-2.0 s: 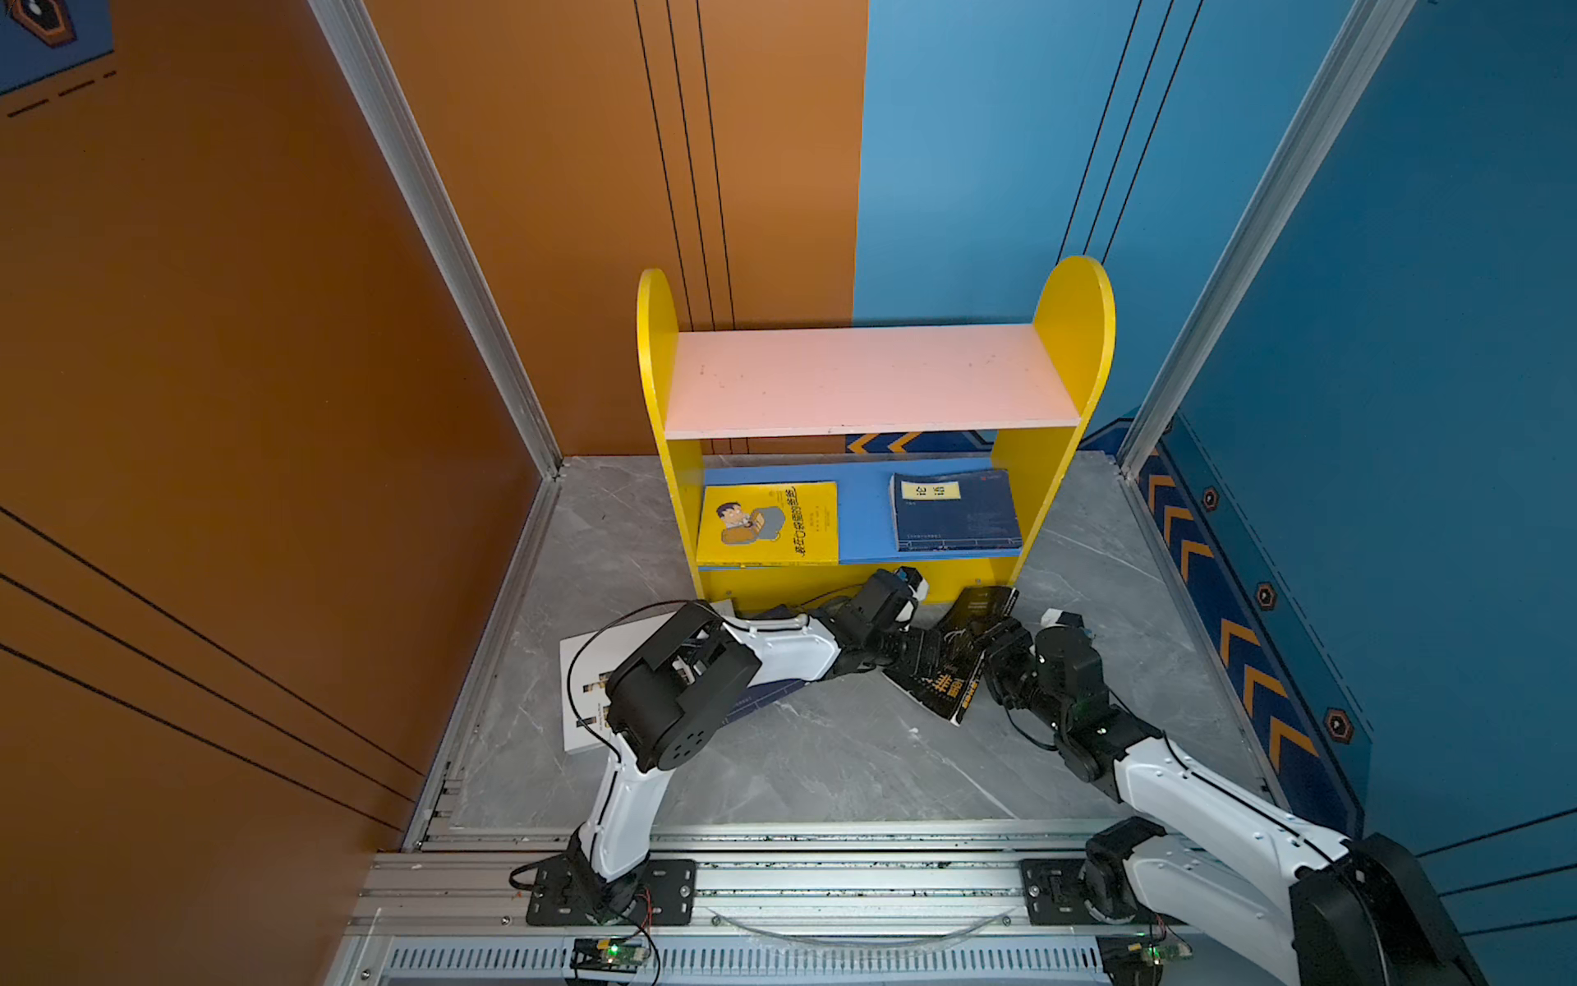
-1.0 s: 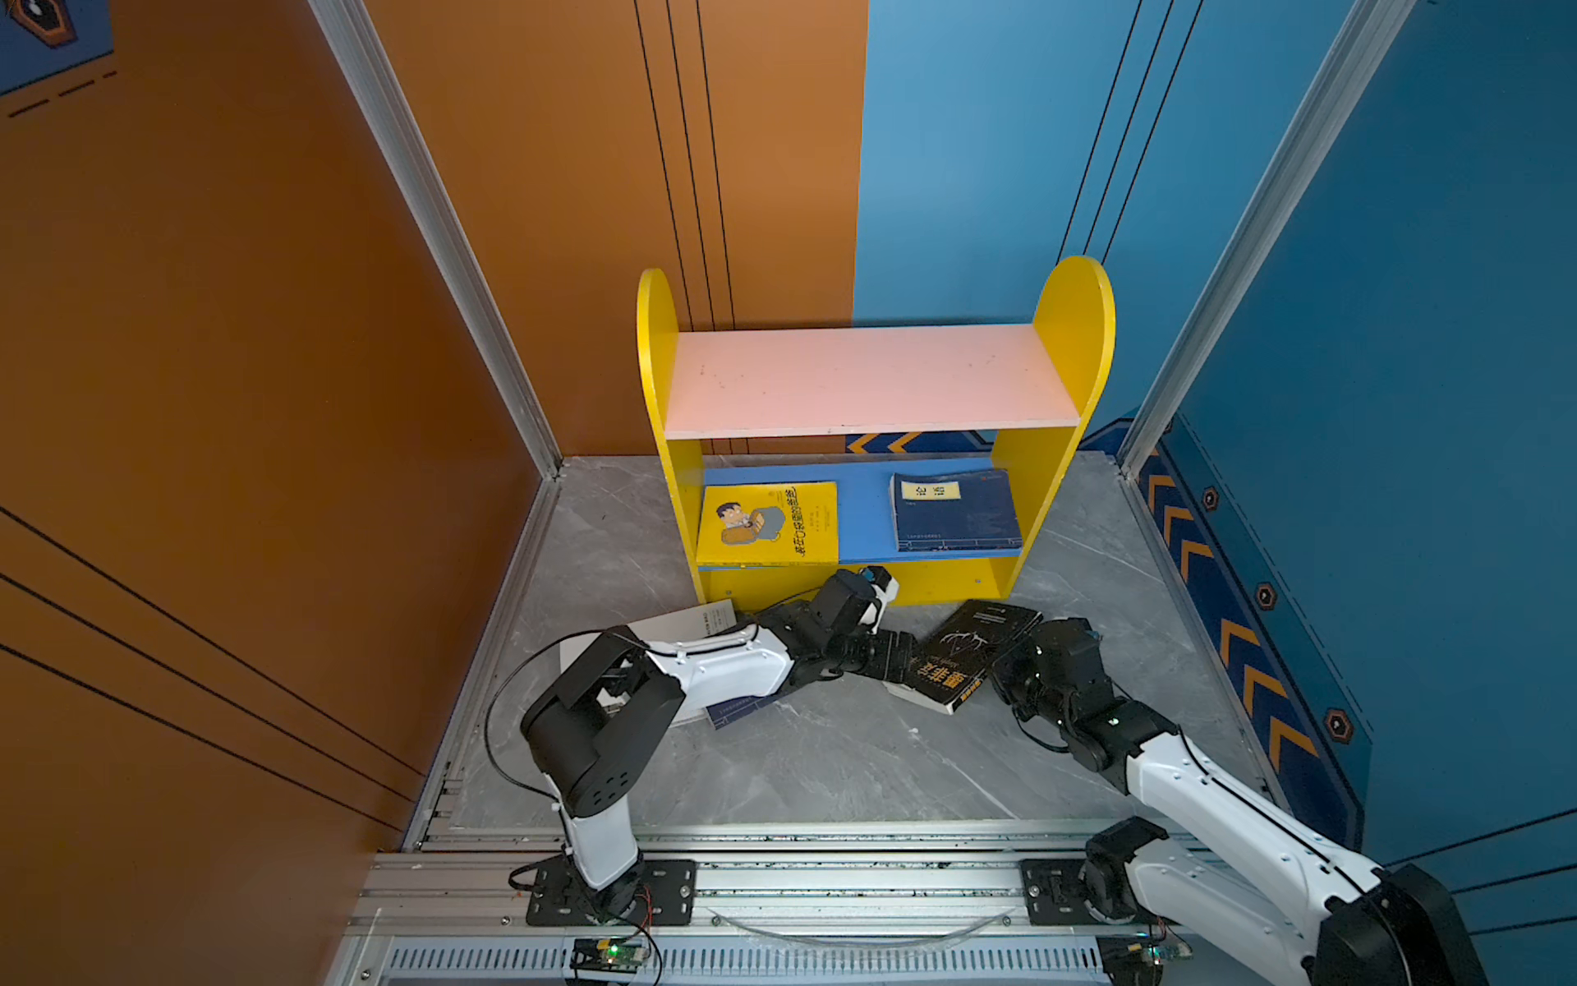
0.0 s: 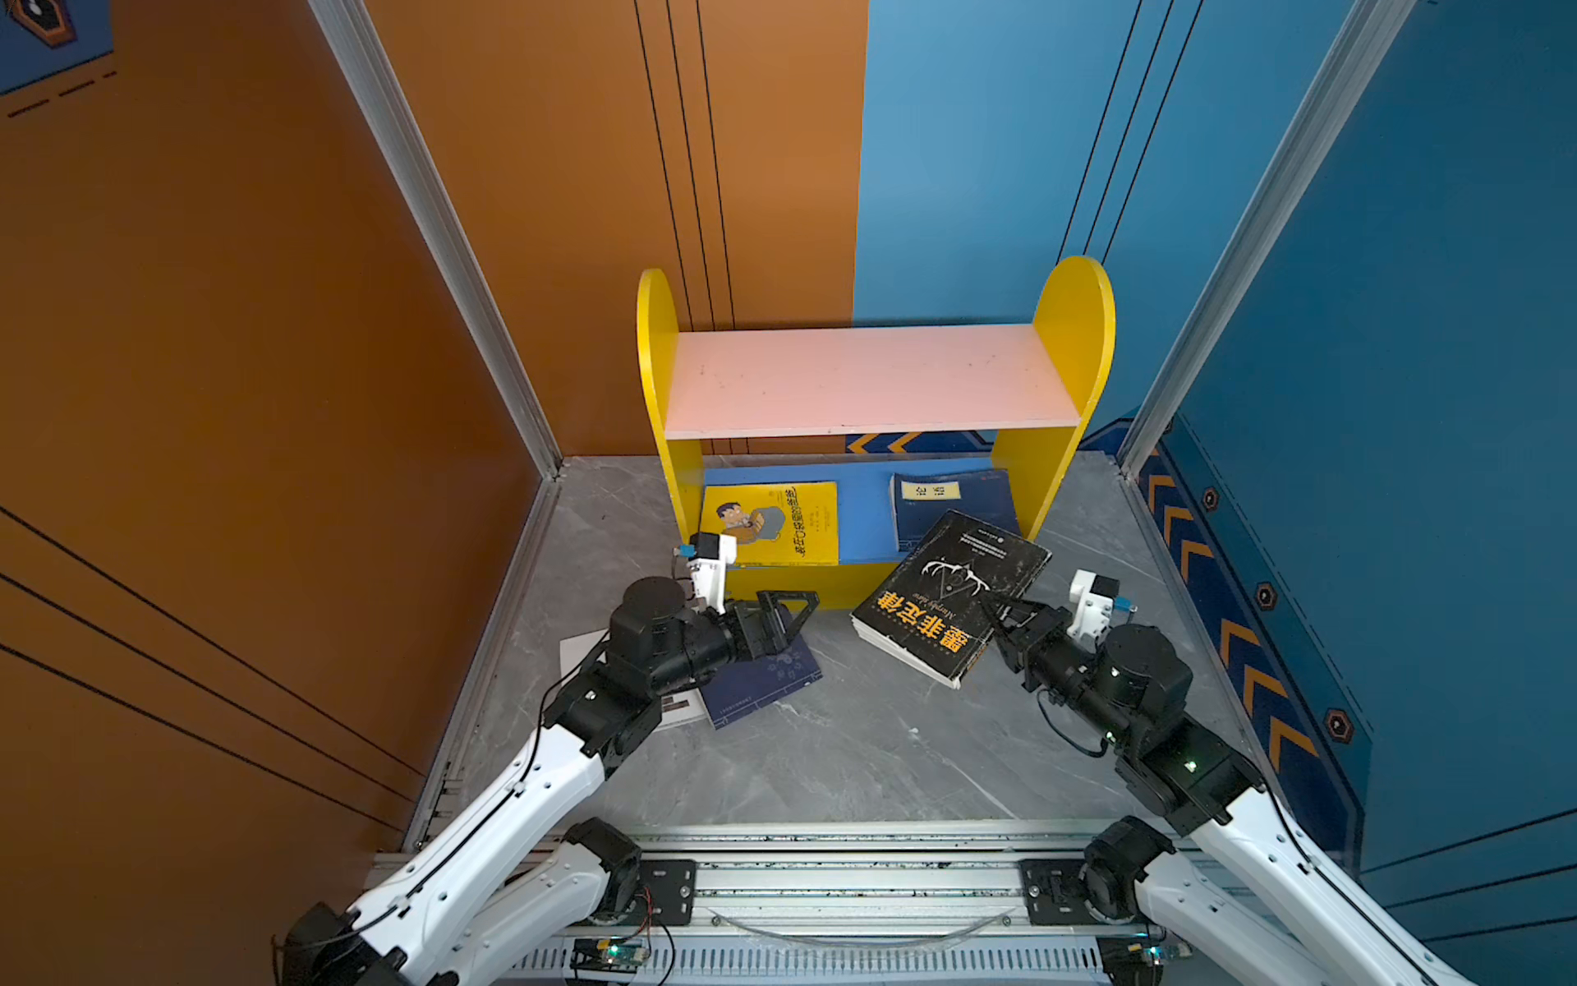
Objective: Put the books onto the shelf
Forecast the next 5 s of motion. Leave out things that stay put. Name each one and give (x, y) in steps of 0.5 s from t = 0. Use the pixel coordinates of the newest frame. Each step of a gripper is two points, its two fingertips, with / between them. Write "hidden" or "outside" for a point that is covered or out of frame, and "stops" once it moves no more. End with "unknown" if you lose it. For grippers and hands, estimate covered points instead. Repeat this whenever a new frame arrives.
black book with orange title: (951, 597) (898, 542) (867, 508) (843, 506) (829, 512) (808, 531) (812, 545) (818, 545) (822, 541) (823, 536) (809, 518)
robot's left gripper: (777, 606)/(816, 599) (786, 598)/(811, 577) (801, 567)/(816, 542) (803, 541)/(810, 528) (799, 536)/(800, 532) (764, 551)/(767, 548) (774, 561)/(775, 557) (779, 563)/(781, 560) (783, 553)/(784, 549) (738, 541)/(757, 524) (653, 548)/(680, 521)
robot's right gripper: (980, 597)/(981, 603) (917, 531)/(918, 536) (896, 504)/(897, 510) (864, 504)/(864, 509) (861, 503)/(859, 523) (898, 499)/(908, 531) (893, 539)/(902, 564) (884, 547)/(888, 563) (885, 544)/(885, 550) (887, 547)/(889, 552) (859, 516)/(862, 520)

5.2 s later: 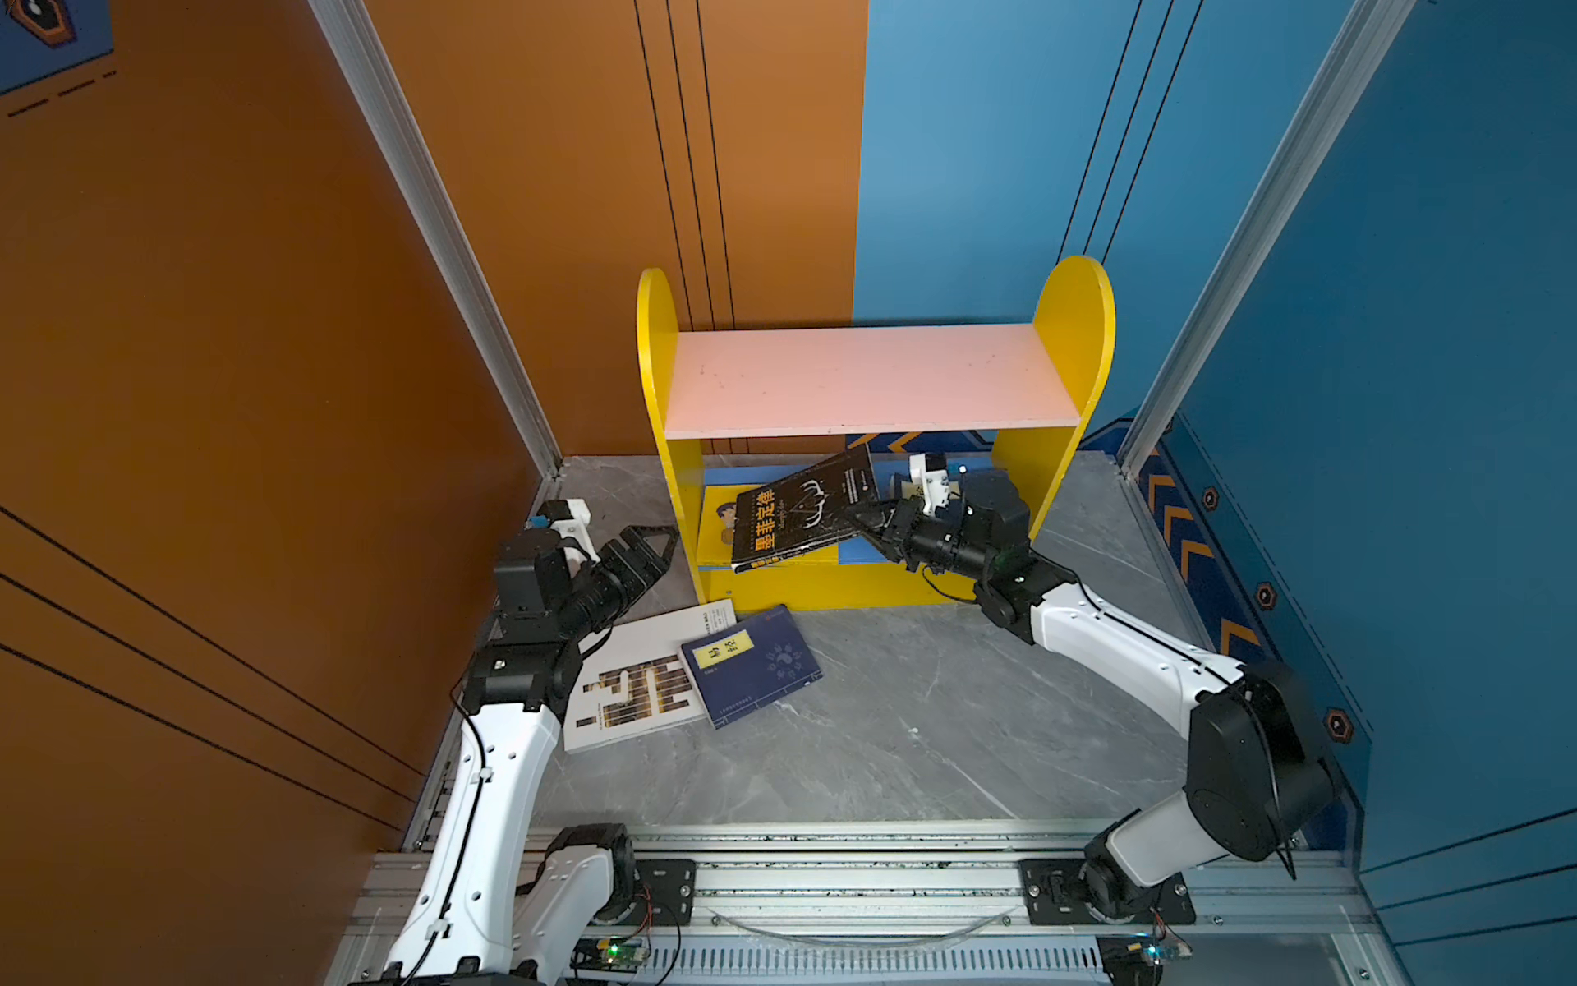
black book with orange title: (803, 510) (779, 504) stops
robot's left gripper: (647, 562)/(675, 532) (650, 584)/(679, 551) (648, 595)/(678, 559) (660, 593)/(692, 559) (670, 584)/(703, 551) (671, 586)/(706, 553) (665, 594)/(699, 560) (654, 615)/(690, 579) (648, 603)/(685, 565) (663, 596)/(699, 559) (667, 589)/(703, 552)
robot's right gripper: (846, 512)/(849, 516) (814, 513)/(817, 518) (808, 513)/(811, 518) (803, 516)/(806, 521) (802, 521)/(805, 526) (802, 520)/(806, 526) (807, 518)/(827, 534) (826, 531)/(834, 536) stops

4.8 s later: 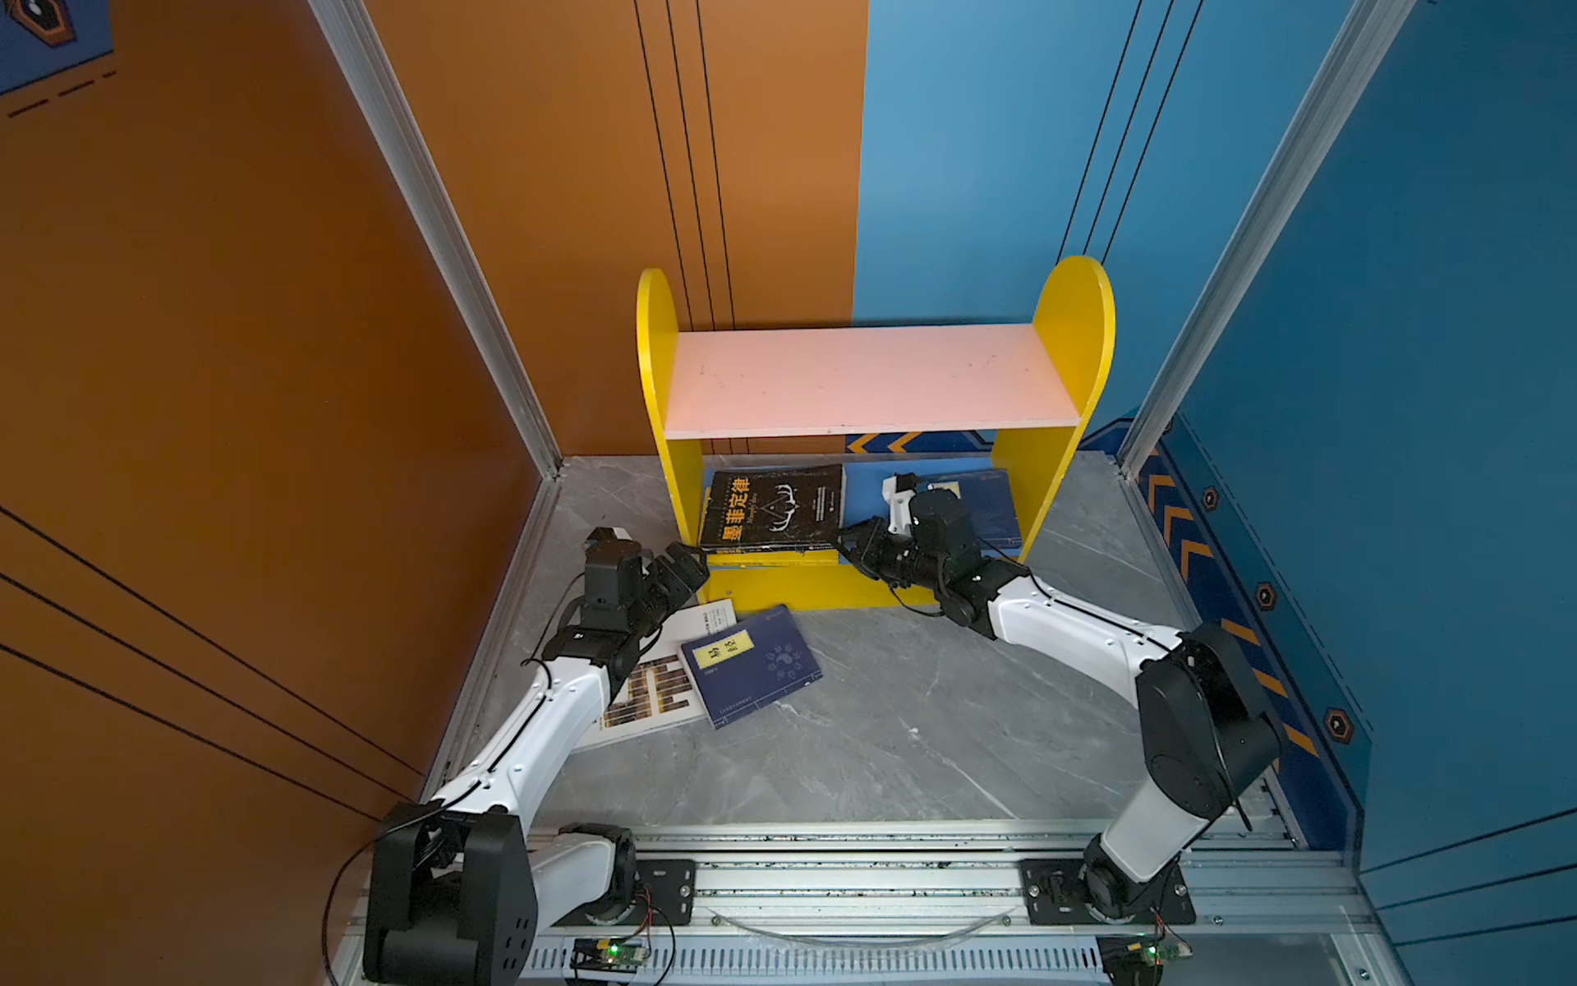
robot's left gripper: (666, 590)/(702, 553) (668, 588)/(704, 551) (671, 589)/(705, 550) (671, 590)/(703, 550) (667, 593)/(699, 553) (666, 595)/(699, 555) (667, 588)/(702, 553) (670, 593)/(711, 566) (646, 637)/(696, 605) (638, 672)/(690, 638) (658, 700)/(707, 665)
robot's right gripper: (829, 538)/(834, 542) (826, 541)/(830, 545) (825, 542)/(830, 545) (821, 543)/(838, 552) (824, 539)/(842, 546) (824, 533)/(837, 538) (820, 536)/(849, 544) (830, 566)/(868, 566) (834, 600)/(886, 597) (832, 624)/(891, 620) (819, 637)/(876, 638)

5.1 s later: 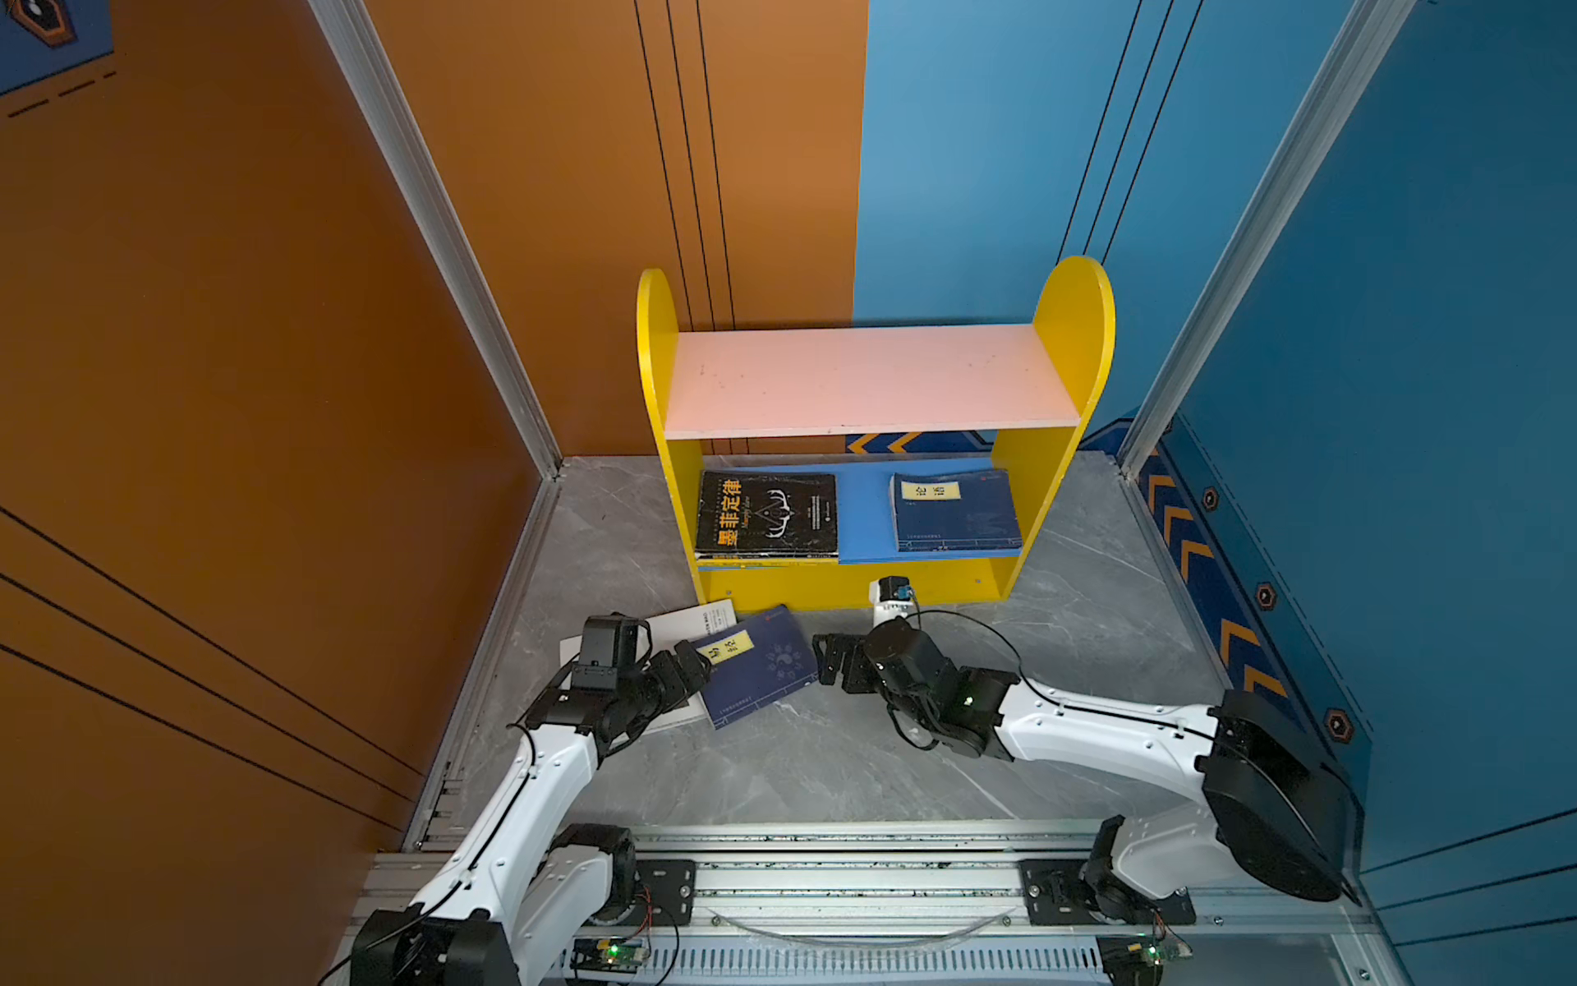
navy book with yellow label: (752, 666) (752, 666) (752, 666) (759, 660) (765, 654) (768, 648) (766, 646) (764, 634) (771, 634) (782, 602) (792, 570)
robot's left gripper: (661, 700)/(708, 664) (672, 693)/(716, 657) (693, 680)/(728, 652) (719, 666)/(744, 647) (726, 643)/(744, 624) (728, 641)/(742, 627) (738, 645)/(744, 640) (733, 631)/(736, 628) (737, 628)/(741, 625) (745, 610)/(748, 608) (749, 574)/(752, 571)
robot's right gripper: (816, 640)/(872, 641) (804, 653)/(858, 660) (789, 662)/(834, 669) (787, 663)/(830, 670) (785, 662)/(828, 669) (785, 662)/(828, 669) (787, 656)/(830, 665) (812, 611)/(852, 624) (831, 596)/(872, 605) (874, 573)/(914, 577) (953, 563)/(990, 574)

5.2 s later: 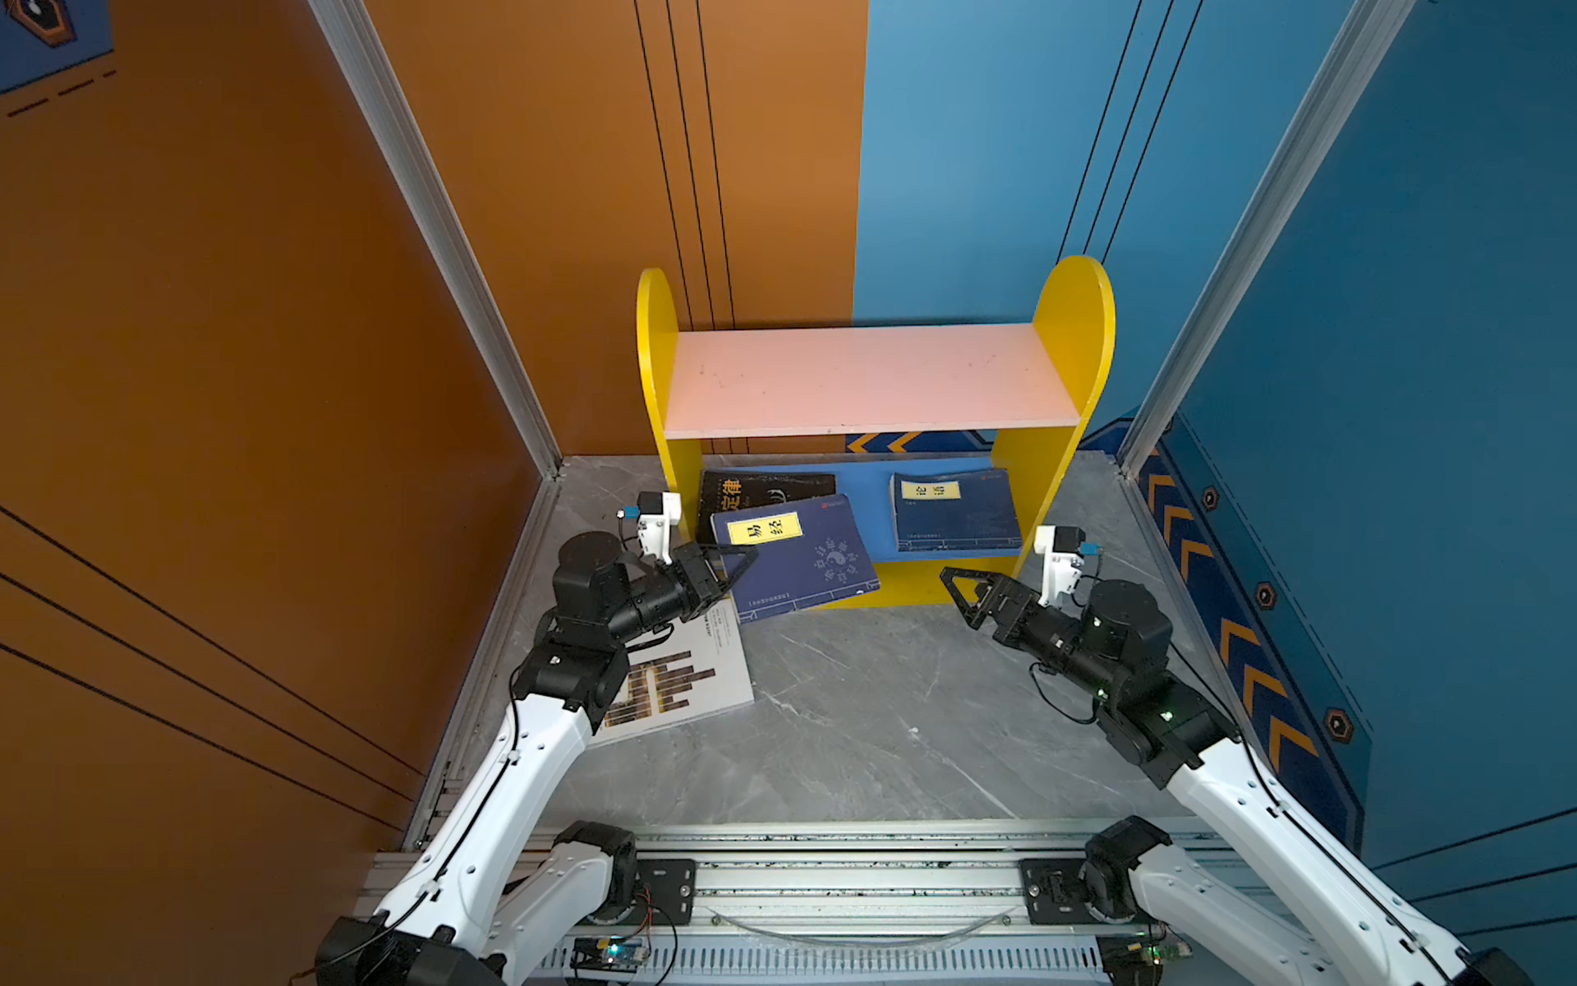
navy book with yellow label: (796, 557) (813, 542) (833, 536) (848, 535) (878, 529) (913, 521) (942, 510) (953, 504) stops
robot's left gripper: (753, 554)/(755, 552) (773, 539)/(775, 537) (795, 535)/(797, 532) (808, 539)/(810, 536) (844, 522)/(846, 520) (875, 516)/(878, 513) (900, 495)/(903, 492) (920, 496)/(922, 493) stops
robot's right gripper: (943, 574)/(975, 589) (900, 572)/(916, 589) (891, 569)/(901, 582) (892, 563)/(898, 575) (951, 550)/(964, 570) (993, 559)/(1011, 587) (1014, 557)/(1042, 593) (1017, 536)/(1061, 571) (999, 538)/(1046, 571) (996, 538)/(1043, 570) (1003, 519)/(1048, 553)

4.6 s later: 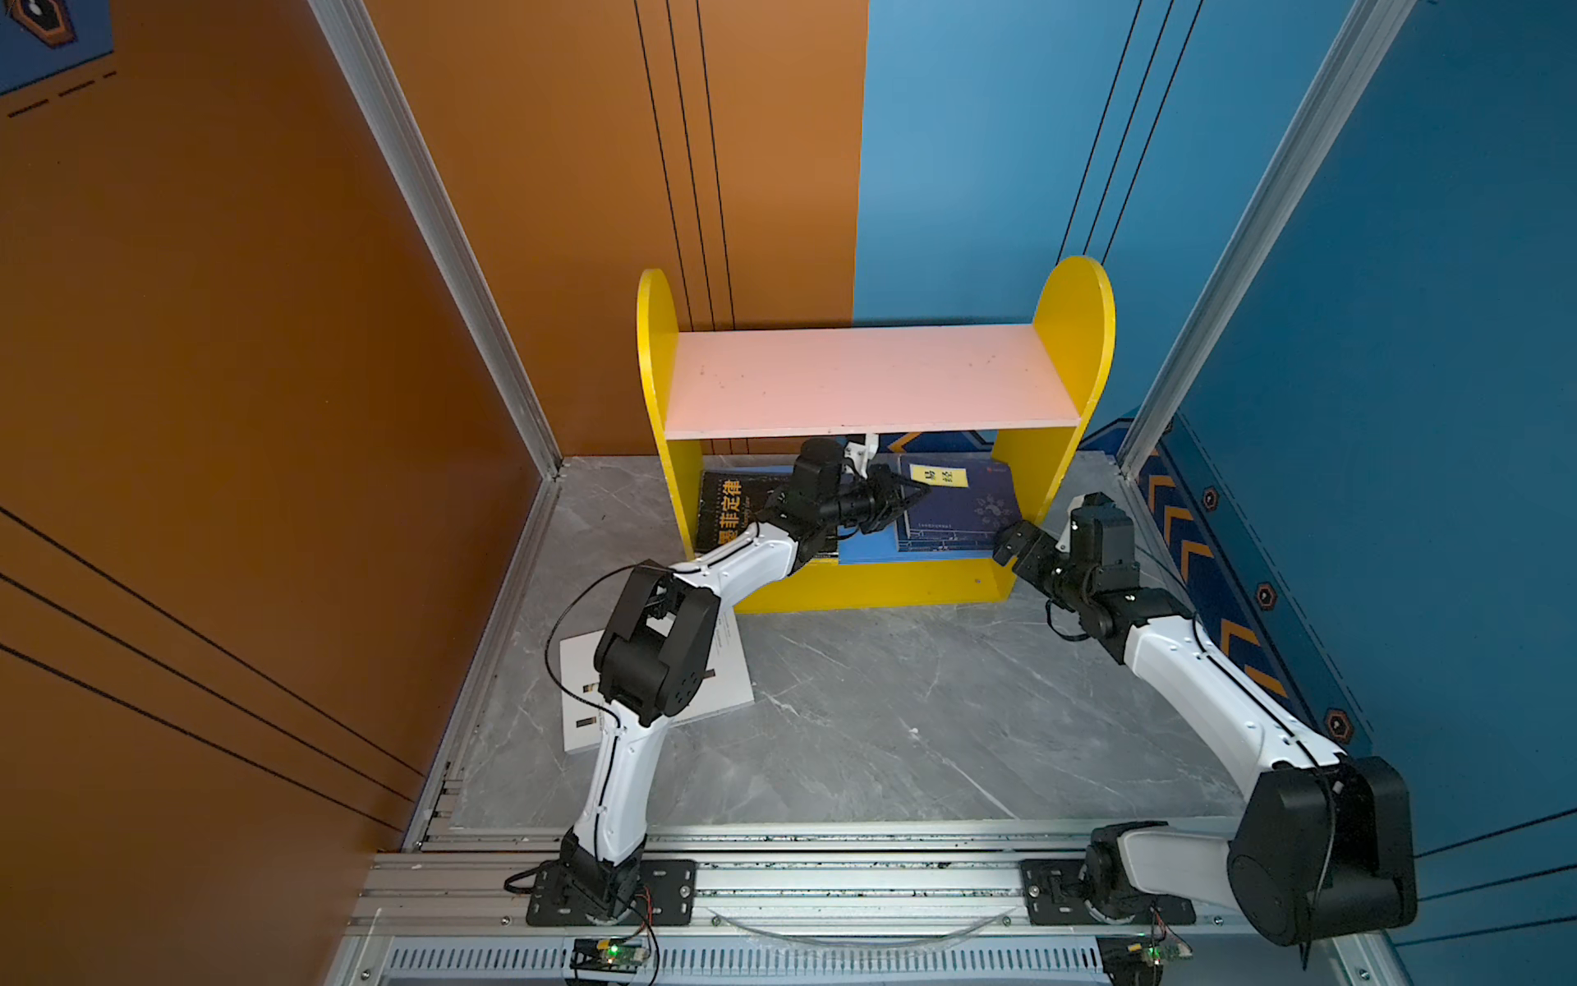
robot's left gripper: (929, 492)/(931, 489) (929, 495)/(931, 492) (926, 498)/(933, 490) (911, 495)/(927, 482) (886, 487)/(913, 478) (867, 505)/(901, 504) (803, 542)/(843, 542) (641, 587)/(687, 563) (532, 695)/(570, 641) (542, 720)/(570, 660) (589, 692)/(617, 636)
robot's right gripper: (997, 535)/(1044, 567) (999, 523)/(1044, 556) (996, 525)/(1040, 558) (995, 524)/(1038, 558) (995, 522)/(1038, 556) (1003, 488)/(1050, 517) (995, 535)/(1043, 562) (950, 578)/(999, 598) (833, 620)/(887, 629) (751, 645)/(802, 652) (730, 658)/(771, 664)

